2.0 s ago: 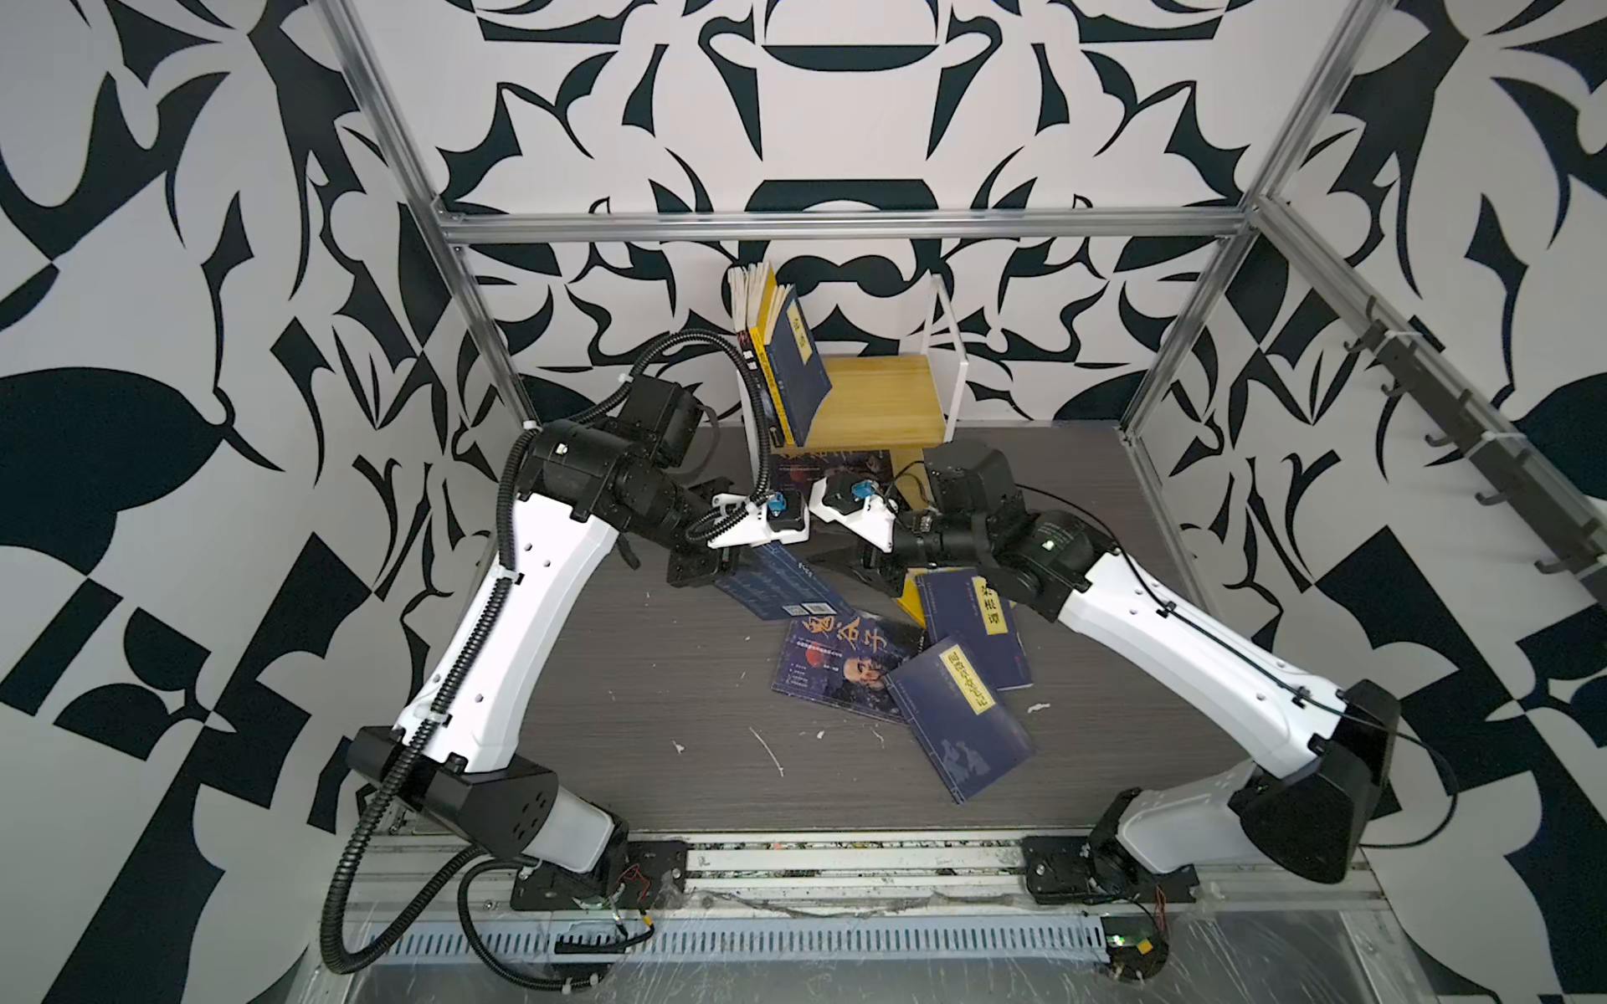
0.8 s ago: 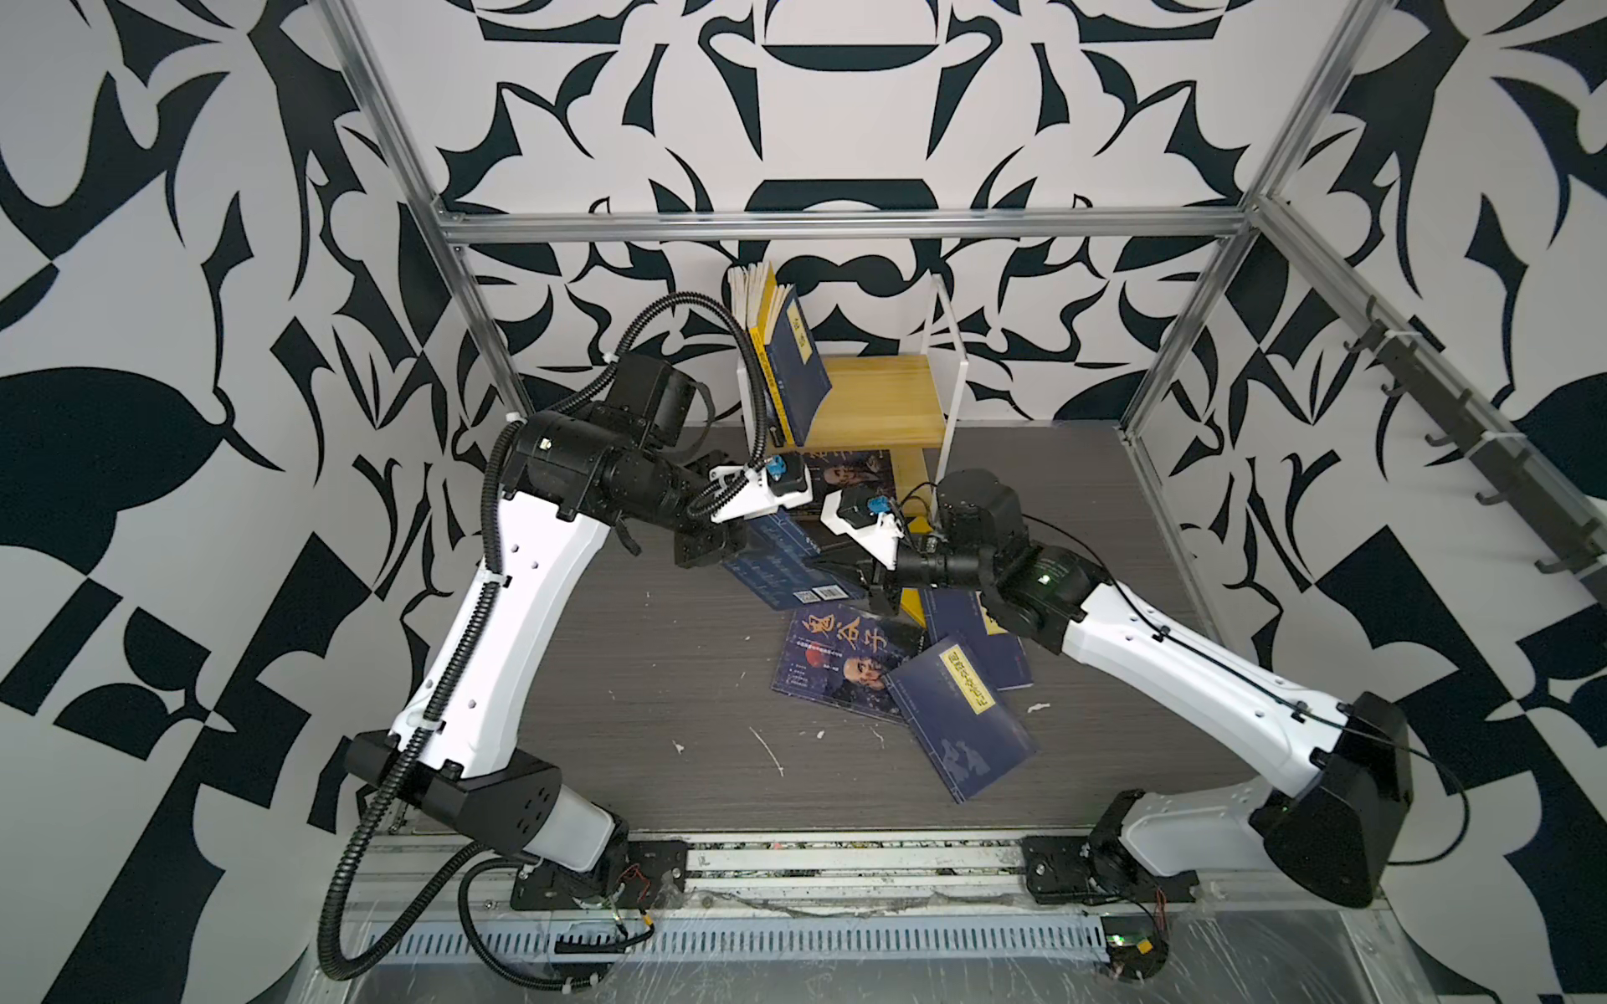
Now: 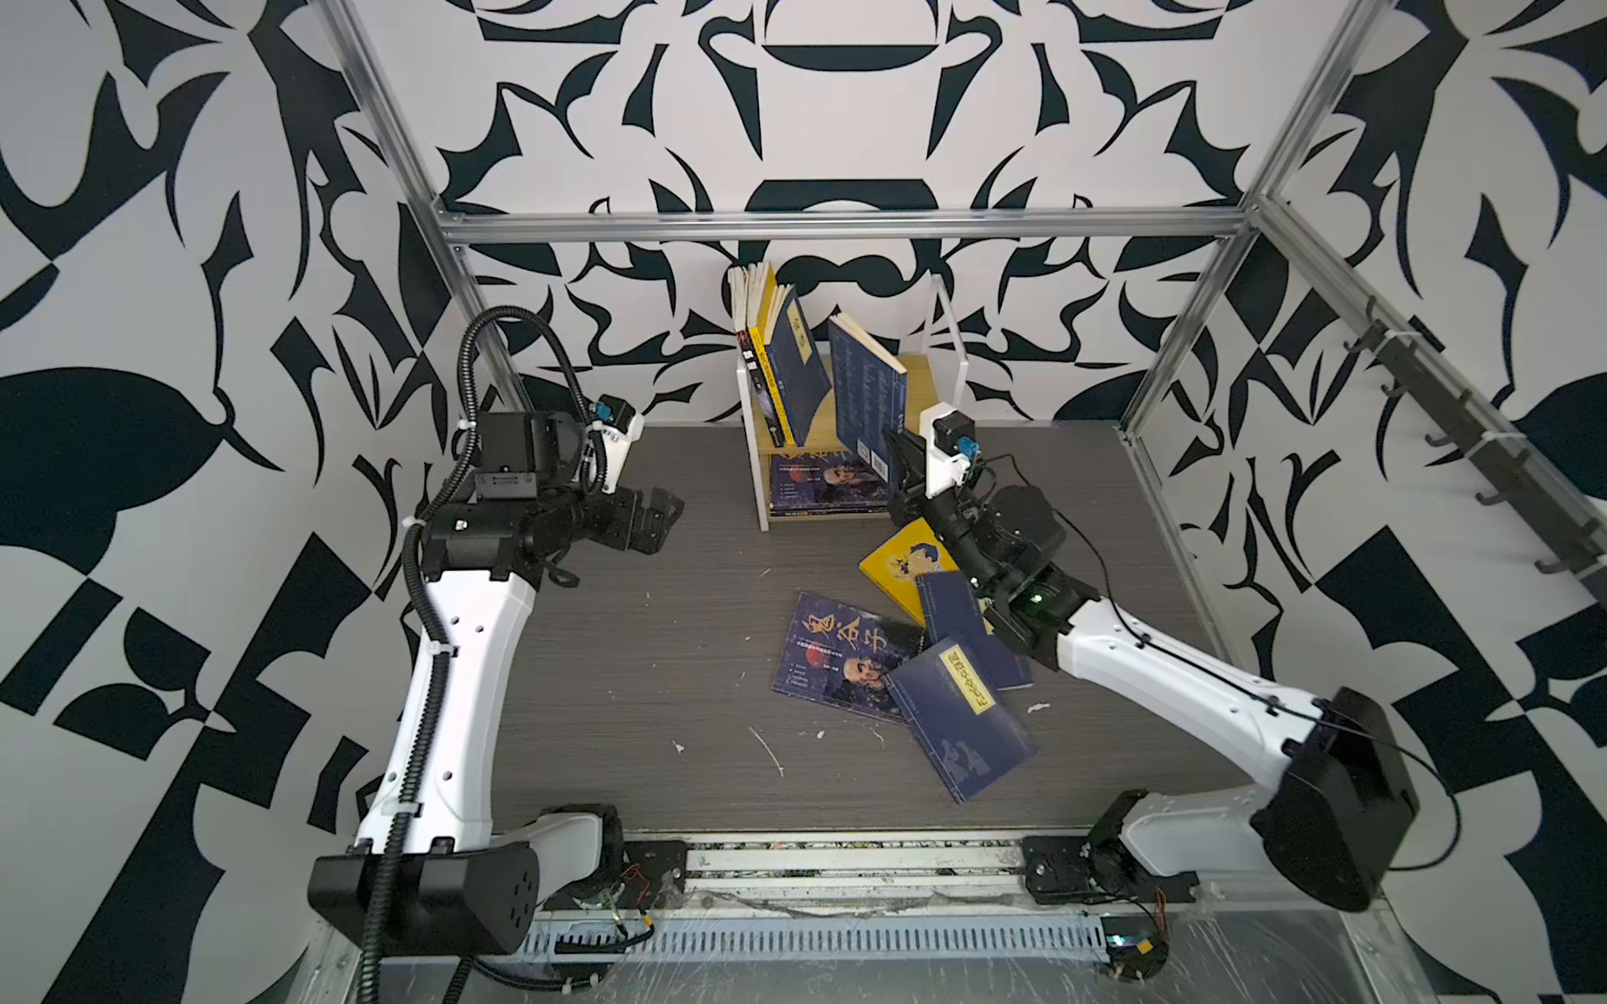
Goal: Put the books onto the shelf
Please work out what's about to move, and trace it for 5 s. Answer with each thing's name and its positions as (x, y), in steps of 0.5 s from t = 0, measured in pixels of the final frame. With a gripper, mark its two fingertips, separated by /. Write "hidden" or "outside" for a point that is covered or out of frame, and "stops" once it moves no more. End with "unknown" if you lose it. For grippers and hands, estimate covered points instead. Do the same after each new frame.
dark blue book with yellow label: (869, 399) (864, 361) (829, 364) (813, 361) (808, 364) stops
robot's left gripper: (614, 483)/(682, 506) (602, 529)/(663, 523) (608, 519)/(667, 513) (609, 518)/(668, 512) (609, 519)/(668, 513) (609, 519)/(667, 513) (605, 522)/(663, 513) (644, 538)/(695, 532) (726, 573)/(772, 574) (785, 619)/(830, 626) (854, 630)/(896, 642)
robot's right gripper: (890, 429)/(892, 428) (872, 392)/(874, 392) (832, 390)/(834, 390) (815, 388)/(816, 388) (801, 394)/(809, 392) (798, 438)/(812, 432) (840, 433)/(841, 432) (872, 470)/(886, 464) (931, 566)/(971, 559) (981, 660)/(1024, 668) (997, 710)/(1050, 729)

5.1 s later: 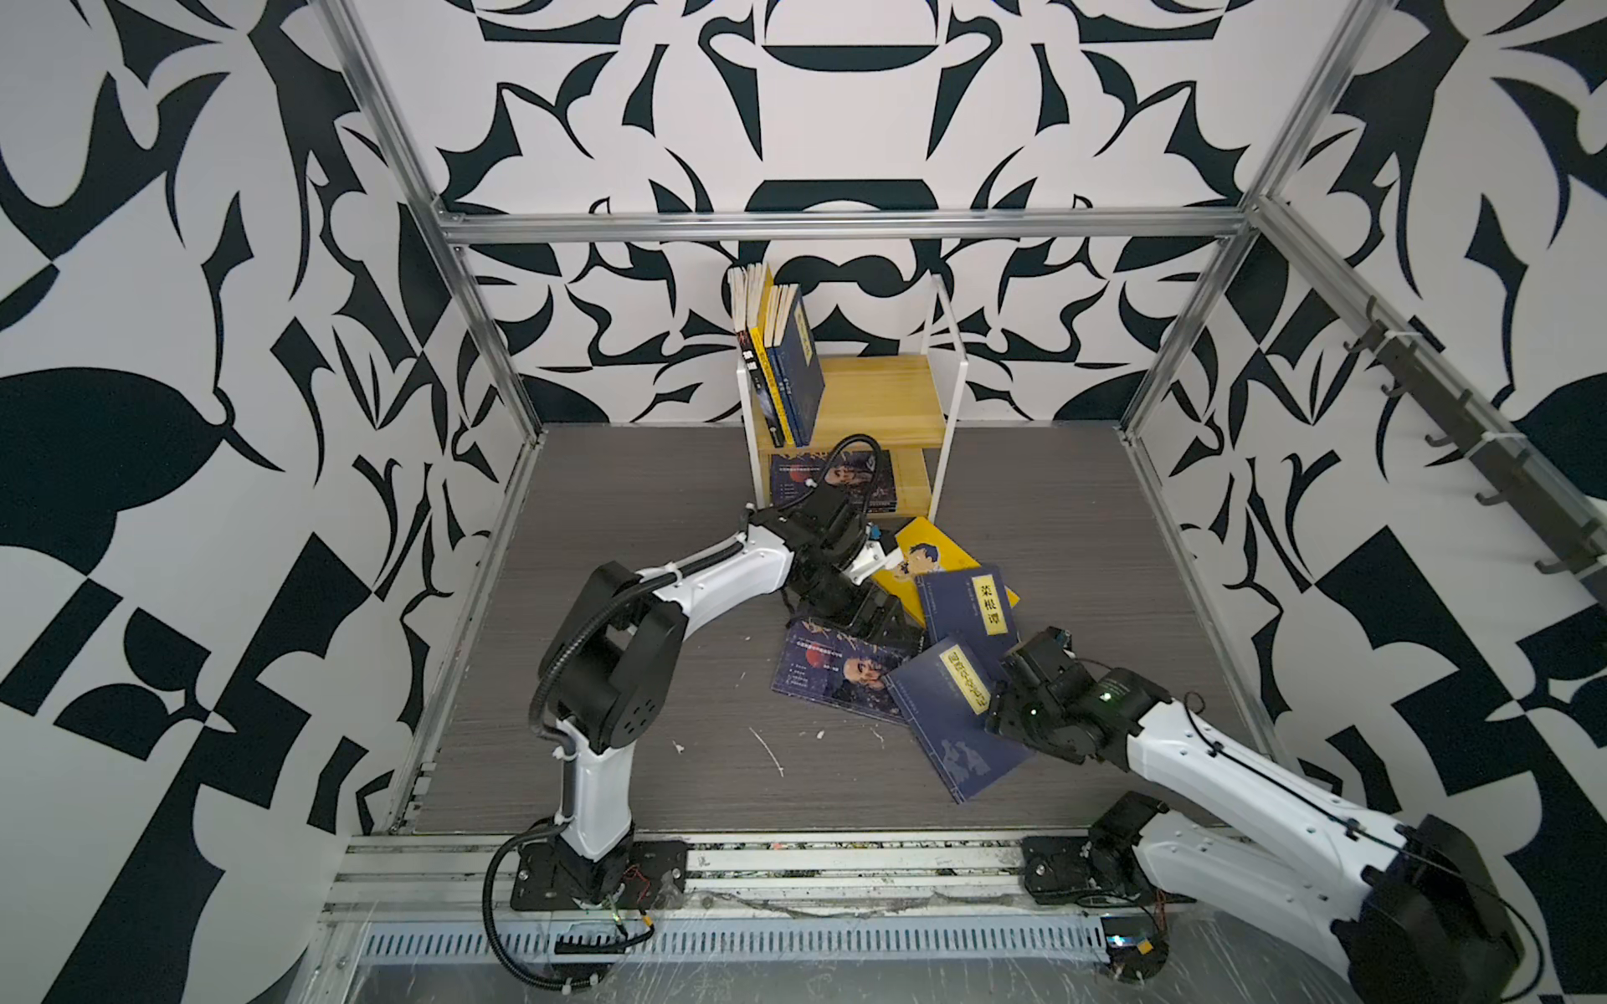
dark blue book with yellow label: (959, 718) (949, 715) (944, 720) (932, 699) (914, 670) (876, 609) (861, 582) (850, 570) (861, 514) (866, 424) (856, 368)
robot's left gripper: (866, 631)/(907, 644) (883, 656)/(922, 667) (894, 668)/(909, 671) (897, 669)/(901, 669) (872, 618)/(876, 618) (822, 578)/(826, 577) (816, 566)/(819, 564) (808, 558)/(814, 554) (727, 541)/(768, 522) (666, 535)/(711, 516) (646, 531)/(690, 513)
robot's right gripper: (992, 715)/(1045, 733) (960, 714)/(1008, 731) (947, 705)/(994, 721) (941, 699)/(987, 715) (927, 666)/(978, 666) (854, 637)/(900, 609) (828, 627)/(862, 598) (844, 601)/(845, 601) (879, 544)/(880, 543) (887, 450)/(888, 449) (868, 386)/(870, 386)

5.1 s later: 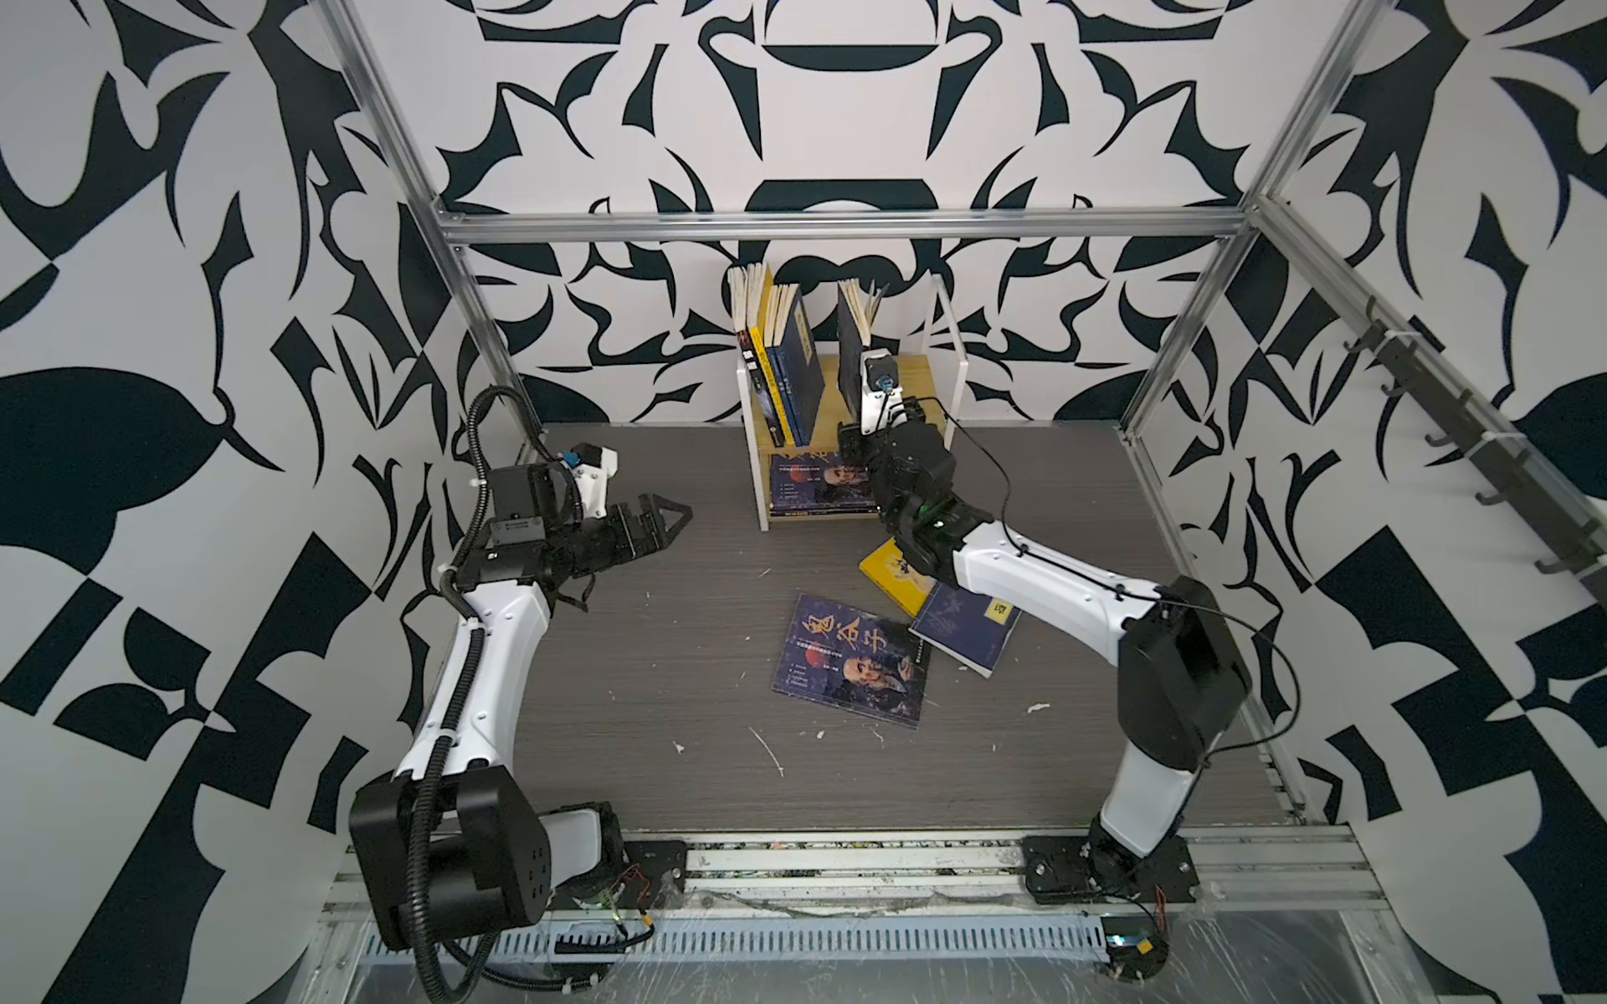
dark blue book with yellow label: (854, 356) (823, 361) (815, 362) stops
robot's right gripper: (862, 380)/(864, 380) (830, 380)/(832, 380) (818, 383)/(821, 382) (796, 407)/(812, 402) (818, 440)/(838, 431) (814, 454)/(834, 444) (813, 443)/(823, 438) (810, 439)/(815, 436) (835, 444)/(842, 440) (864, 393)/(865, 393) (831, 380)/(832, 380)

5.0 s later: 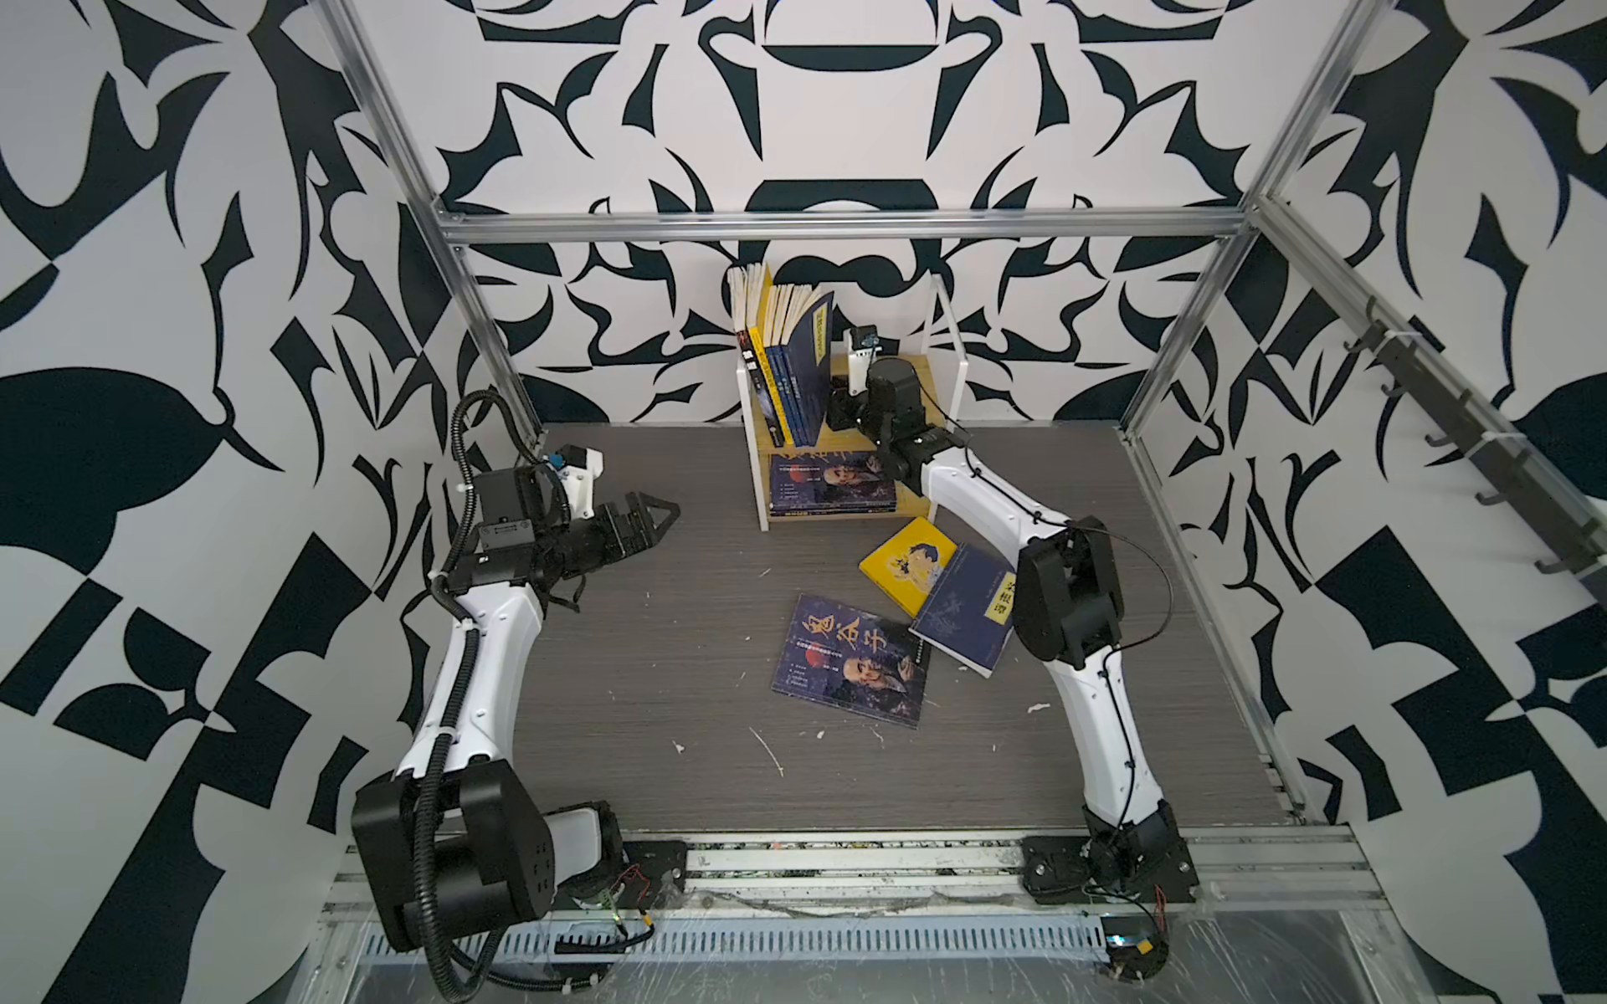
purple book with portrait cover: (851, 658) (851, 658) (851, 658) (851, 658) (851, 658) (851, 658) (848, 655) (832, 642) (823, 634) (819, 630) (812, 617)
robot's left gripper: (632, 530)/(676, 510) (632, 530)/(676, 510) (632, 529)/(676, 509) (654, 535)/(698, 516) (720, 590)/(766, 577) (751, 627)/(798, 613) (770, 642)/(810, 626) (773, 637)/(799, 625) (774, 621)/(785, 617) (770, 614)/(775, 611) (765, 604)/(770, 601)
robot's right gripper: (831, 380)/(832, 380) (816, 375)/(817, 375) (832, 387)/(833, 387) (868, 415)/(886, 411) (892, 576)/(922, 573) (908, 666)/(941, 669) (900, 685)/(933, 689) (866, 668)/(898, 670) (861, 665)/(893, 665) (857, 662)/(894, 657) (847, 650)/(877, 625)

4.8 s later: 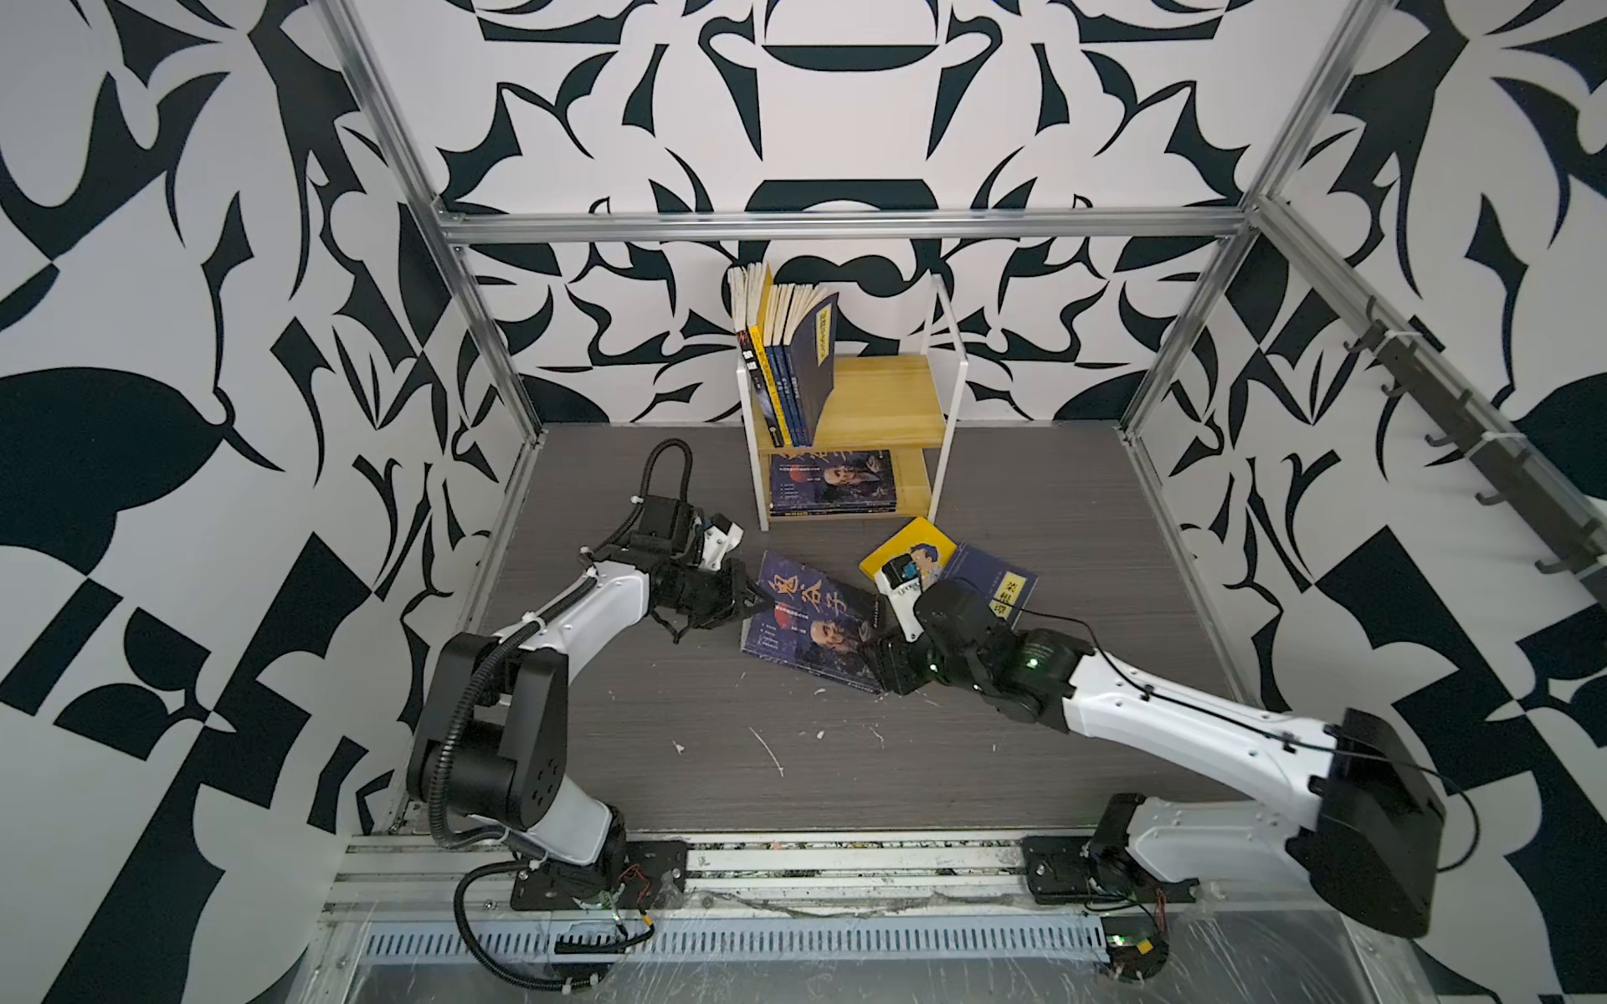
purple book with portrait cover: (813, 622) (811, 612) (811, 608) (806, 602) (808, 584) (818, 540) (831, 488) (835, 478) (838, 475) (836, 481) (836, 489)
robot's left gripper: (767, 607)/(772, 604) (763, 600)/(768, 597) (763, 598)/(767, 595) (762, 595)/(766, 592) (708, 570)/(738, 559) (643, 552)/(687, 546) (623, 551)/(673, 544) stops
robot's right gripper: (859, 650)/(892, 635) (815, 676)/(838, 640) (795, 667)/(817, 629) (805, 637)/(806, 635) (816, 628)/(817, 625) (834, 566)/(835, 563) (831, 518)/(832, 515) (841, 496)/(841, 493) (835, 474)/(835, 471) (835, 504)/(835, 501) (839, 519)/(839, 516)

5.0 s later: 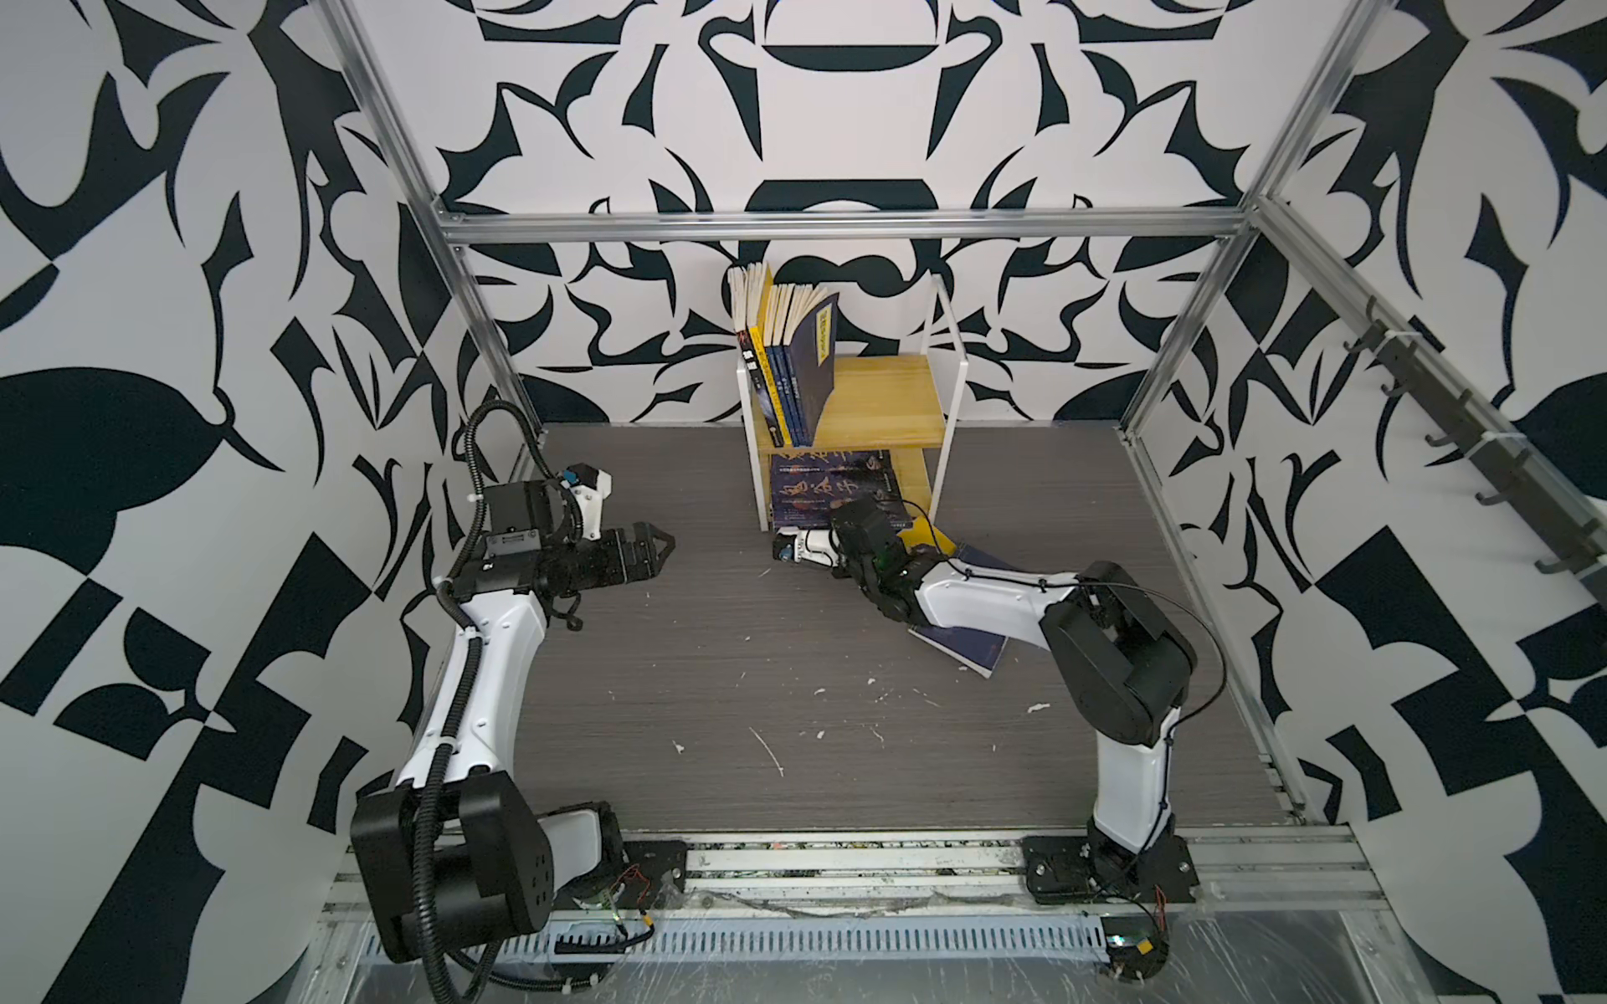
robot's right gripper: (839, 517)/(839, 514) (837, 497)/(837, 494) (832, 516)/(832, 491) (836, 516)/(836, 496) (864, 534)/(863, 502) (871, 521)/(871, 495) (866, 507)/(867, 484) (844, 512)/(847, 485) stops

